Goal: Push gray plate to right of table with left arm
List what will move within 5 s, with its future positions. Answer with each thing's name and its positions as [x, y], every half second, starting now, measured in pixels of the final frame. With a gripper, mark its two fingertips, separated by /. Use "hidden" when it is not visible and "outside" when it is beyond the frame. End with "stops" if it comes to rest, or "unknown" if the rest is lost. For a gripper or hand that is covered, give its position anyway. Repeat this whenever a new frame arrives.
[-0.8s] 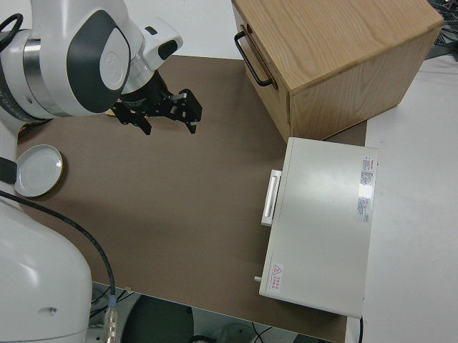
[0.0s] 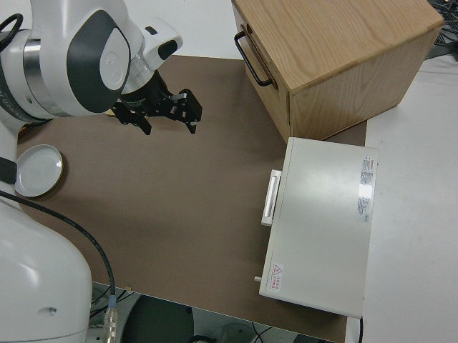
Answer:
gray plate: [38, 171] [38, 171] [38, 171] [38, 171] [38, 171] [38, 171] [43, 171] [50, 171] [57, 171] [86, 176] [109, 180]
left gripper: outside outside outside outside outside [20, 164]/[16, 170] [25, 166]/[21, 171] [31, 168]/[27, 173] [37, 171]/[34, 175] [65, 177]/[63, 181] [86, 183]/[84, 187]

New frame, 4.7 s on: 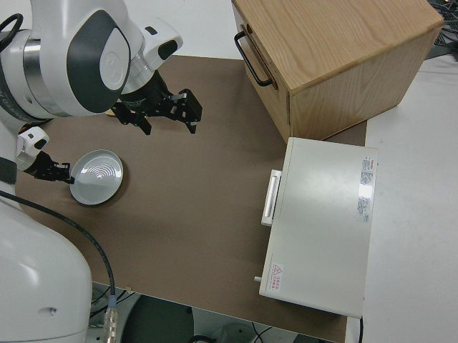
gray plate: [96, 177] [115, 182] [134, 187] [141, 188] [147, 189] stops
left gripper: [74, 179]/[72, 183] [92, 185]/[90, 189] [110, 191]/[108, 195] [121, 193]/[113, 198] [131, 194]/[115, 200] outside outside outside outside outside outside

